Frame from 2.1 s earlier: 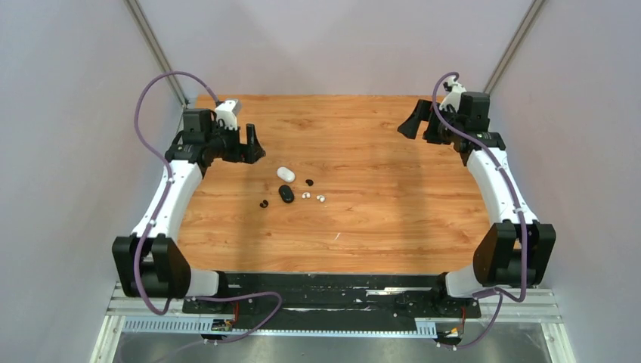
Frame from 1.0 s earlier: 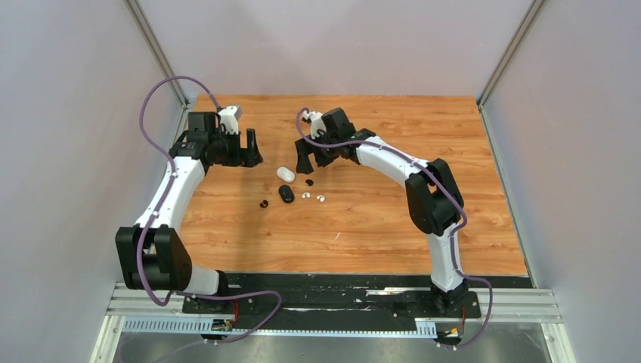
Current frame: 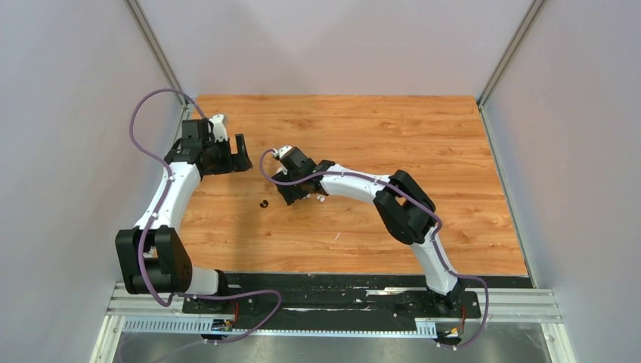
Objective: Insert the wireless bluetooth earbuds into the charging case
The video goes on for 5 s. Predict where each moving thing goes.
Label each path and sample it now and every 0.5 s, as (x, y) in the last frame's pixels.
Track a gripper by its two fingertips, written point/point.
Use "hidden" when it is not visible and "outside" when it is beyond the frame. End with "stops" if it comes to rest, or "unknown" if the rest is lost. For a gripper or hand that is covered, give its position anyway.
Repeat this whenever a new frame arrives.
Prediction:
black charging case: hidden hidden hidden hidden (320, 137) (303, 133) (303, 137) (301, 139) (304, 141) (308, 142) (309, 152)
robot's left gripper: (225, 168)/(250, 165) (224, 167)/(249, 164) (224, 168)/(249, 164) (244, 162)/(263, 160) (291, 150)/(299, 156) (299, 136)/(303, 140) (301, 136)/(301, 136) (301, 138)/(302, 137) (305, 142)/(307, 141) (307, 143)/(308, 143) (310, 154)/(310, 159)
robot's right gripper: (287, 199)/(301, 190) (285, 200)/(296, 191) (284, 196)/(292, 188) (299, 195)/(304, 187) (321, 146)/(327, 138) (305, 141)/(309, 132) (304, 147)/(307, 137) (304, 149)/(307, 139) (304, 149)/(308, 139) (304, 157)/(312, 135) (335, 141)/(344, 127)

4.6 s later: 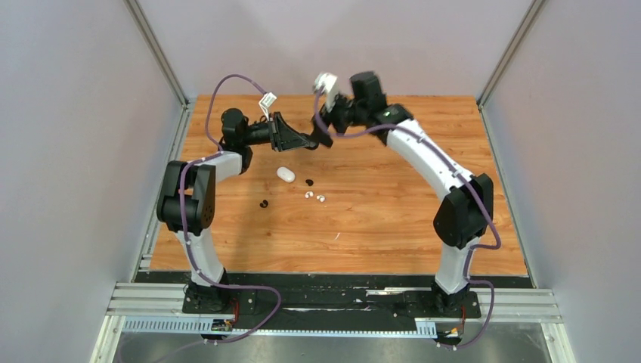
black charging case: (309, 142) (308, 156) (307, 167) (307, 167) (306, 164) (308, 171) (309, 174) (309, 173) (307, 169) (306, 165) (306, 162)
robot's left gripper: (308, 140)/(309, 142) (308, 159)/(308, 165) (306, 163)/(306, 170) (306, 165)/(306, 173) (304, 161)/(305, 167) (308, 169)/(308, 176) (308, 170)/(308, 177) (308, 171)/(308, 177) (307, 166)/(307, 172) (306, 163)/(306, 169) (305, 162)/(306, 167)
robot's right gripper: (311, 138)/(324, 117) (330, 153)/(335, 140) (317, 169)/(317, 154) (310, 172)/(311, 159) (309, 163)/(311, 155) (315, 141)/(320, 131) (309, 176)/(309, 159) (310, 176)/(311, 161) (309, 169)/(311, 161) (309, 165)/(311, 158) (310, 159)/(312, 153)

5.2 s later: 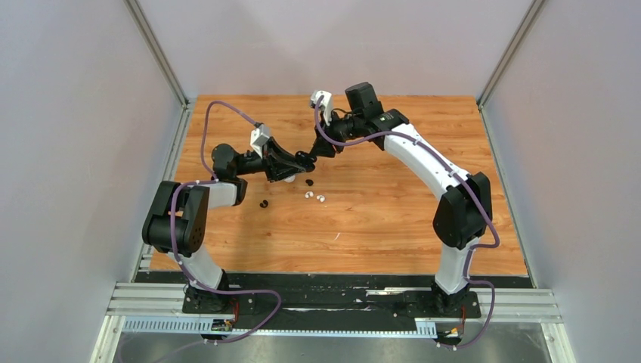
black charging case: (306, 161) (308, 167) (310, 170) (311, 170) (310, 170) (309, 171) (310, 175) (311, 171) (311, 168) (316, 152) (316, 146)
robot's left gripper: (306, 164)/(306, 169) (308, 164)/(308, 170) (309, 168)/(309, 173) (309, 169)/(309, 173) (309, 169)/(308, 173) (308, 170)/(308, 176) (308, 174)/(307, 180) (291, 143)/(293, 166) (287, 84)/(294, 102) (285, 103)/(291, 120) (302, 110)/(303, 128)
robot's right gripper: (312, 152)/(315, 146) (313, 147)/(317, 139) (317, 157)/(322, 144) (314, 173)/(317, 158) (311, 175)/(312, 170) (313, 172)/(313, 170) (315, 173)/(314, 172) (316, 171)/(316, 170) (317, 171)/(318, 170) (322, 147)/(324, 145) (323, 148)/(324, 146)

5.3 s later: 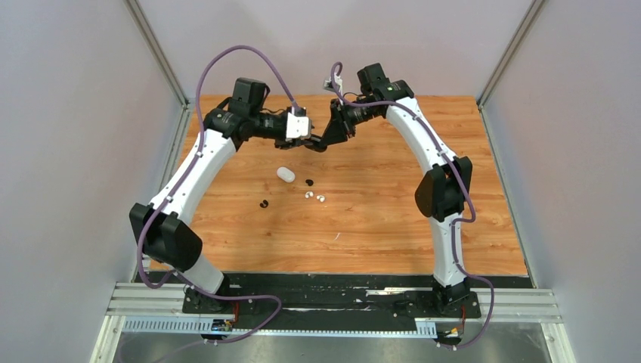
robot's left gripper: (313, 128)/(312, 143) (309, 126)/(308, 141) (311, 130)/(310, 142) (311, 135)/(310, 141) (310, 139)/(310, 141) (300, 128)/(301, 129) (303, 129)/(304, 130) (307, 127)/(308, 128) (311, 117)/(316, 125) (310, 122)/(314, 129) (306, 127)/(309, 132)
robot's right gripper: (322, 144)/(322, 142) (321, 140)/(321, 138) (316, 144)/(317, 141) (316, 143)/(316, 140) (317, 141)/(320, 130) (325, 122)/(333, 114) (312, 130)/(316, 126) (313, 128)/(314, 128) stops

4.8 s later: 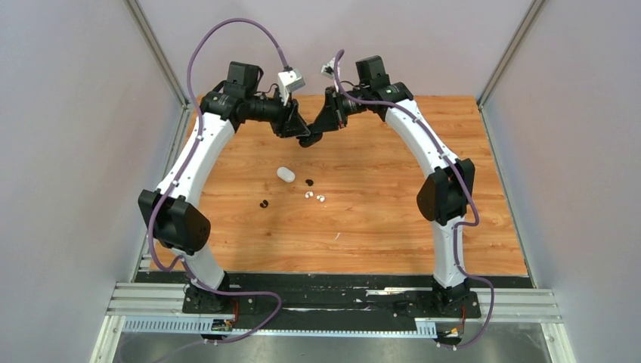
black charging case: (311, 137) (310, 138) (309, 138) (310, 139) (295, 133) (270, 141) (269, 142) (267, 142) (267, 144) (267, 147) (268, 150)
robot's left gripper: (307, 126)/(310, 133) (307, 129)/(308, 130) (307, 129)/(309, 134) (308, 133)/(308, 133) (294, 127)/(294, 127) (267, 135)/(267, 135) (265, 137)/(265, 137) (262, 136)/(262, 136) (262, 139)/(262, 139) (262, 141)/(262, 141) (264, 145)/(264, 145)
robot's right gripper: (311, 131)/(311, 130) (311, 132)/(311, 131) (310, 132)/(311, 131) (310, 124)/(312, 119) (330, 124)/(336, 120) (316, 168)/(321, 164) (315, 181)/(319, 179) (312, 184)/(317, 182) (312, 184)/(317, 182) (310, 183)/(315, 181) (306, 183)/(311, 181)

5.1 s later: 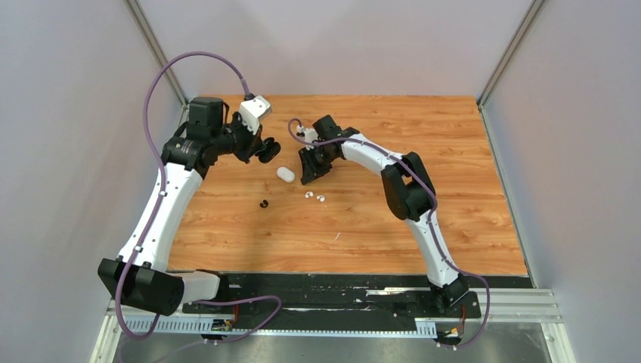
black charging case: (268, 150) (269, 151) (269, 151) (270, 151) (273, 152) (275, 148) (294, 143) (307, 135) stops
black earbud: (304, 180) (304, 179) (303, 178) (303, 178) (305, 174) (316, 158) (324, 110) (313, 126) (311, 129) stops
robot's left gripper: (264, 145)/(264, 145) (264, 146)/(264, 146) (265, 146)/(265, 146) (265, 146)/(265, 146) (268, 147)/(268, 147) (270, 144)/(270, 144) (292, 139)/(292, 139) (305, 130)/(305, 130) stops
robot's right gripper: (305, 182)/(310, 181) (305, 178)/(309, 176) (303, 176)/(307, 174) (305, 175)/(306, 174) (308, 170)/(308, 170) (319, 154)/(320, 154) (326, 107)/(326, 107) (315, 122)/(315, 121) (308, 126)/(308, 125) (304, 131)/(304, 130) (303, 133)/(303, 133)

